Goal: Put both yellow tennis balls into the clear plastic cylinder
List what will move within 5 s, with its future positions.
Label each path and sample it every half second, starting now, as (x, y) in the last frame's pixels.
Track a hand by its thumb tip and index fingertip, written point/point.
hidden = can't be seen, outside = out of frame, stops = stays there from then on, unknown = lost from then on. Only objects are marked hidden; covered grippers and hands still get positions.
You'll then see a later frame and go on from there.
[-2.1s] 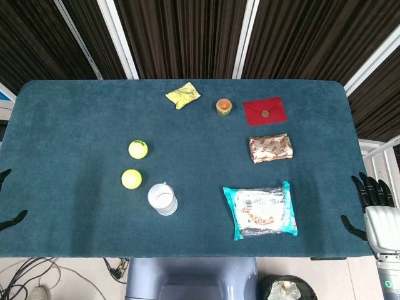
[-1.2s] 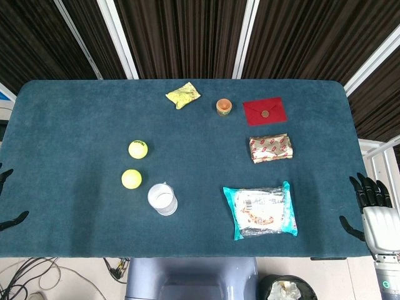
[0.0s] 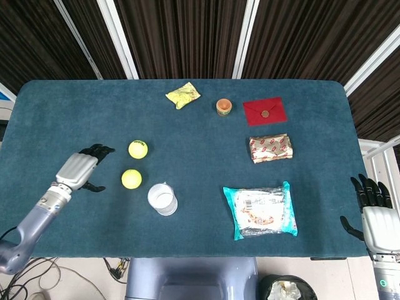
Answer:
yellow tennis ball: (131, 179) (131, 179) (131, 179) (129, 181) (124, 182) (123, 176) (129, 155) (158, 173) (165, 186) (161, 193) (158, 197)
left robot hand: (104, 188)/(114, 150) (127, 194)/(141, 161) (132, 197)/(145, 167) (131, 194)/(143, 169) (126, 194)/(136, 173) (127, 187)/(134, 169) (134, 167)/(142, 146) (161, 186)/(171, 166) (168, 200)/(178, 180) (163, 206)/(177, 183) (155, 207)/(174, 178)
right robot hand: (342, 217)/(351, 178) (346, 216)/(357, 177) (346, 216)/(358, 176) (346, 215)/(358, 176) (346, 215)/(360, 176) (348, 215)/(361, 176) (348, 214)/(362, 175) (349, 214)/(364, 175) stops

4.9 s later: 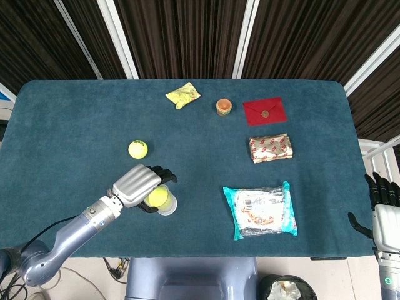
yellow tennis ball: (156, 196) (166, 200) stops
yellow tennis ball with black logo: (138, 149) (138, 149) (138, 149) (138, 149) (138, 149) (138, 150) (138, 151) (138, 149) (142, 148) (150, 157) (159, 184)
left robot hand: (157, 209)/(176, 181) (149, 196)/(167, 164) (124, 167)/(135, 133) (130, 162)/(137, 130) (138, 163)/(145, 134) (143, 164)/(150, 138) (141, 163)/(147, 141) (142, 160)/(146, 140) (146, 160)/(152, 140) (153, 170)/(162, 148) (161, 199)/(173, 177)
right robot hand: (349, 213)/(366, 174) (351, 213)/(367, 175) (349, 214)/(364, 176) (349, 214)/(364, 176) (351, 213)/(368, 175) (353, 212)/(371, 175) (355, 212)/(373, 175) (355, 211)/(375, 174) (354, 212)/(374, 175) (352, 212)/(371, 175) (356, 211)/(376, 174)

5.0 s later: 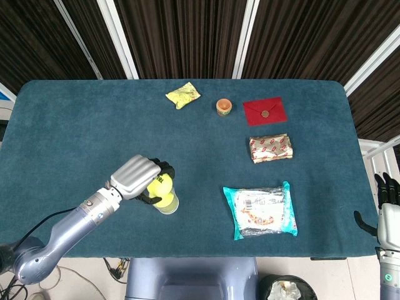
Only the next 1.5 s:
yellow tennis ball with black logo: (159, 184) (161, 194) (163, 198) (163, 198)
left robot hand: (161, 199)/(173, 177) (161, 208)/(175, 187) (157, 206)/(178, 177) (116, 189)/(131, 151)

